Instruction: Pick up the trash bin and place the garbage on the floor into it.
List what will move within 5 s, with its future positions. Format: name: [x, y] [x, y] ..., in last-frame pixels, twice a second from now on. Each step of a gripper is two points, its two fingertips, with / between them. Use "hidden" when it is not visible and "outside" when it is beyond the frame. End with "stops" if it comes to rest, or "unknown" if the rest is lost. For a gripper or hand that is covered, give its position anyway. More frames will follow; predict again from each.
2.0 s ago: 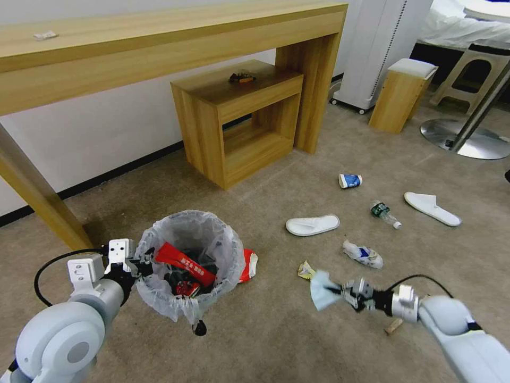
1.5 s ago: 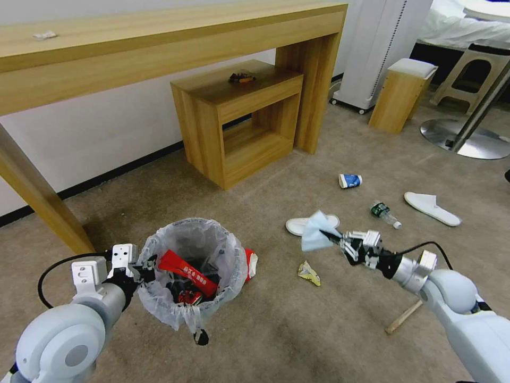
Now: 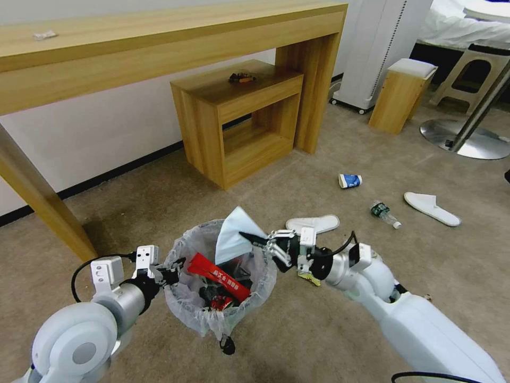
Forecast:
trash bin with plastic liner: [221, 278] [220, 276] [219, 276] [216, 275] [191, 264] [175, 257] [165, 254] [167, 254] [165, 253] [166, 254] [169, 255]
light blue face mask: [237, 236] [228, 256] [223, 282] [232, 285] [210, 275] [196, 268] [188, 263] stops
long brown paper sleeve: [407, 315] [407, 315] [407, 315] [407, 315] [407, 315] [407, 315] [407, 315] [408, 317] [412, 326] stops
crumpled yellow wrapper: [308, 274] hidden hidden [308, 274] [308, 274] [308, 274] [308, 274] [309, 275] [310, 282] stops
robot's left gripper: [184, 260]/[184, 260] [186, 257]/[186, 257] [185, 257]/[185, 257] [181, 257]/[181, 257] [155, 251]/[155, 251] [128, 245]/[128, 245] stops
robot's right gripper: [242, 234]/[242, 234] [231, 255]/[231, 255] [235, 245]/[231, 263] [247, 231]/[237, 270] [281, 195]/[265, 225] [313, 192]/[291, 215] [329, 190]/[306, 212] [327, 192]/[305, 214] [325, 193]/[303, 214] [326, 193]/[303, 214] [333, 194]/[310, 214]

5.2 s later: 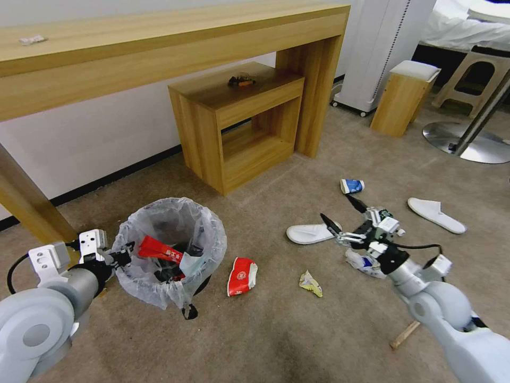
robot's right gripper: [350, 197]/[324, 217] [376, 193]/[347, 211] [393, 212]/[363, 231] [412, 261]/[375, 268] [427, 310]/[385, 306] [433, 339]/[391, 327] [419, 338]/[382, 320] [423, 343]/[387, 323] [426, 342]/[392, 321] [416, 329]/[385, 307] [418, 328]/[388, 306]

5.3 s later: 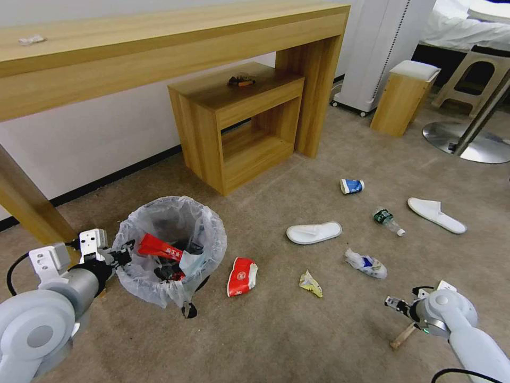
trash bin with plastic liner: [170, 253] [169, 253] [169, 253] [169, 253] [169, 253] [169, 253] [169, 253] [169, 253] [170, 253] [178, 259] [189, 267]
light blue face mask: [191, 263] [191, 263] [191, 263] [190, 263] [190, 263] [190, 263] [190, 263] [190, 263] [190, 263] [198, 269] [207, 278]
long brown paper sleeve: [414, 328] [414, 328] [414, 328] [414, 328] [414, 328] [414, 328] [414, 324] [415, 318] [416, 313] [401, 260] [381, 195]
robot's left gripper: [133, 242]/[133, 242] [132, 242]/[132, 242] [132, 243]/[133, 243] [131, 242]/[132, 242] [131, 242]/[131, 242] [131, 242]/[132, 242] [131, 242]/[132, 242] [132, 242]/[132, 242] [132, 241]/[132, 241] [138, 245]/[138, 245] [149, 252]/[149, 252]
robot's right gripper: [417, 325]/[387, 304] [419, 327]/[389, 306] [426, 332]/[395, 311] [423, 334]/[393, 313] [425, 337]/[395, 317] [418, 332]/[401, 321] [414, 329]/[410, 327] [417, 330]/[415, 329] [417, 322]/[417, 322] [402, 250]/[402, 250] [374, 193]/[374, 193]

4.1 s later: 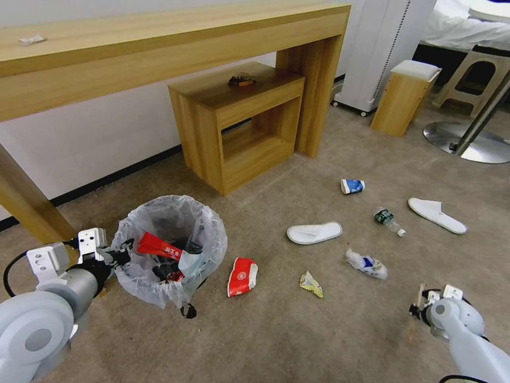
trash bin with plastic liner: [170, 253] [180, 261] [191, 269] [201, 274] [209, 277] [209, 276] [207, 274] [207, 272] [207, 272] [197, 269] [186, 264]
light blue face mask: [190, 263] [200, 271] [209, 280] [218, 286] [226, 289] [226, 288] [224, 286] [224, 284] [225, 284] [215, 280] [204, 276]
long brown paper sleeve: [416, 312] [397, 247] [377, 182] [338, 141] [275, 134] [226, 163] [217, 193] [226, 250] [230, 285] [220, 283] [210, 278]
robot's left gripper: [132, 241]/[132, 241] [140, 247]/[140, 247] [152, 253]/[152, 253] [163, 257]/[163, 257] [174, 260]/[174, 260] [173, 259]/[173, 259] [171, 257]/[171, 256] [170, 255]/[170, 255] [170, 255]/[170, 255] [164, 255]/[164, 255] [150, 248]/[150, 248]
robot's right gripper: [416, 313]/[416, 313] [398, 235]/[398, 235] [370, 186]/[370, 186] [334, 151]/[334, 151] [260, 151]/[260, 151] [210, 188]/[210, 188] [217, 217]/[217, 218] [220, 213]/[216, 225] [225, 207]/[216, 237] [239, 188]/[226, 219] [298, 158]/[278, 175]

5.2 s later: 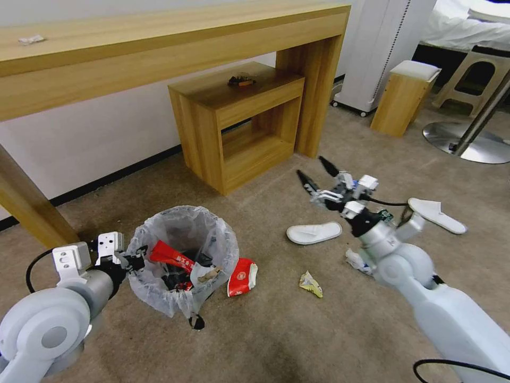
trash bin with plastic liner: [183, 263] [171, 256] [161, 252] [163, 253] [166, 254] stops
light blue face mask: [202, 274] [191, 268] [182, 263] [184, 264] stops
long brown paper sleeve: [207, 277] [197, 269] [188, 263] [190, 264] [193, 265] stops
crumpled yellow wrapper: [311, 284] [311, 284] [311, 284] [311, 284] [311, 284] [311, 288] [312, 299] [314, 304] stops
robot's left gripper: [146, 248]/[146, 248] [130, 241]/[131, 241] [122, 241]/[122, 241] [125, 242]/[126, 242] stops
robot's right gripper: [322, 159]/[300, 173] [346, 170]/[322, 183] [347, 172]/[323, 185] [342, 174]/[319, 188] [343, 175]/[320, 189] [344, 176]/[320, 189] [344, 176]/[320, 189] [346, 176]/[322, 189] [347, 178]/[323, 191] [340, 228]/[315, 244] [333, 271]/[312, 291]

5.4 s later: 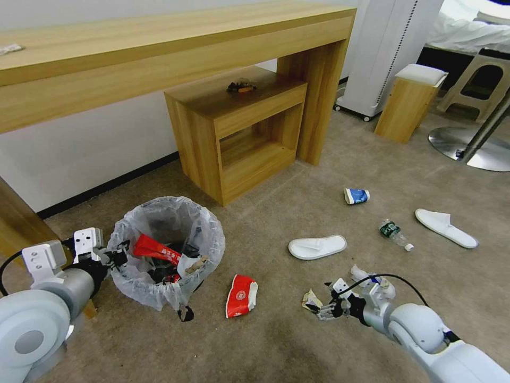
trash bin with plastic liner: [167, 255] [166, 255] [166, 255] [166, 255] [166, 255] [166, 255] [166, 255] [166, 256] [168, 257] [174, 262] [180, 263]
light blue face mask: [188, 266] [186, 266] [186, 265] [186, 265] [186, 265] [186, 265] [186, 265] [187, 266] [189, 268] [195, 272] [200, 274]
long brown paper sleeve: [194, 266] [194, 266] [193, 266] [193, 266] [193, 266] [193, 266] [193, 266] [193, 267] [196, 269] [202, 274] [207, 274]
crumpled yellow wrapper: [314, 304] [314, 304] [314, 304] [314, 304] [314, 304] [314, 304] [317, 302] [316, 292] [309, 259] [281, 214] [248, 198]
robot's left gripper: [128, 243]/[128, 243] [127, 243]/[127, 243] [127, 243]/[127, 243] [127, 243]/[127, 243] [127, 243]/[127, 243] [127, 243]/[127, 243] [127, 243]/[127, 243] [127, 243]/[127, 243] [130, 244]/[130, 244] [136, 248]/[136, 248] [142, 249]/[142, 249]
robot's right gripper: [326, 285]/[307, 306] [324, 294]/[307, 314] [326, 297]/[309, 316] [327, 298]/[311, 318] [323, 303]/[314, 314] [321, 308]/[319, 311] [325, 308]/[323, 310] [324, 304]/[324, 304] [315, 267]/[315, 267] [286, 221]/[286, 221] [243, 209]/[243, 209]

